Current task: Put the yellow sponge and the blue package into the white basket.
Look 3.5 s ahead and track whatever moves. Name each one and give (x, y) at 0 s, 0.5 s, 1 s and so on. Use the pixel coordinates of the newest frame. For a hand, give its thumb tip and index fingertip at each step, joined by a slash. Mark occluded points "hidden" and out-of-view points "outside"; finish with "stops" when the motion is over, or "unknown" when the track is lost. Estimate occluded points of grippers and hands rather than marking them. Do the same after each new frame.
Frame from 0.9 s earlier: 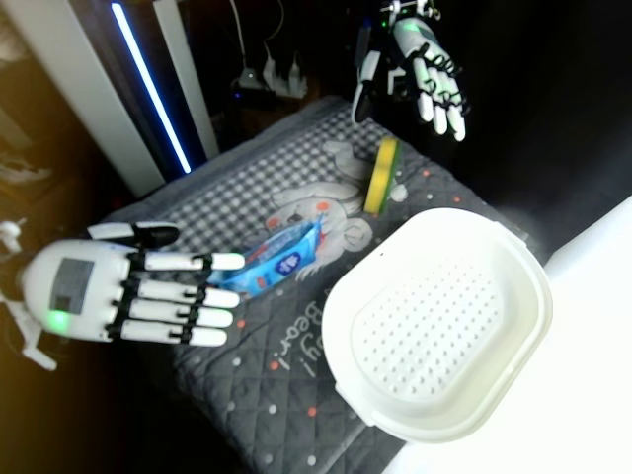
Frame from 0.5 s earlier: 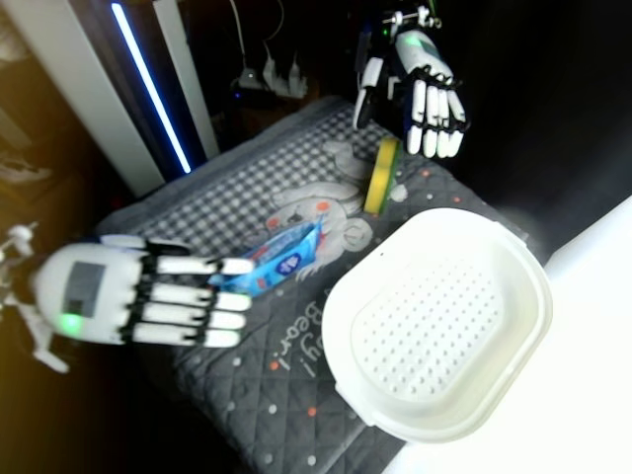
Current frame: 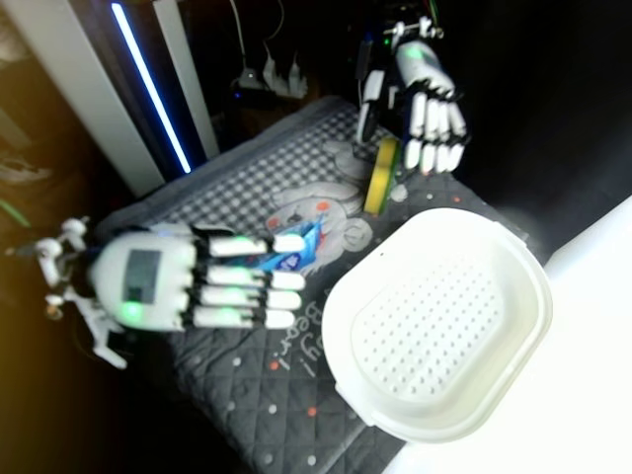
yellow and green sponge: (382, 176) (372, 175) (365, 154) (386, 180) (426, 239) (463, 292) (486, 316) (486, 316)
blue wipes package: (271, 259) (271, 259) (261, 245) (295, 257) (358, 286) (397, 287) (395, 313) (395, 313)
left robot hand: (233, 235)/(303, 243) (250, 245)/(320, 258) (245, 243)/(291, 257) (284, 257)/(327, 275) (353, 280)/(405, 307) (364, 255)/(475, 283) (292, 204)/(411, 198) (148, 184)/(239, 158)
right robot hand: (361, 141)/(410, 167) (340, 161)/(384, 201) (352, 139)/(370, 179) (376, 166)/(394, 200) (406, 225)/(443, 250) (408, 223)/(491, 262) (383, 140)/(518, 147) (353, 90)/(441, 80)

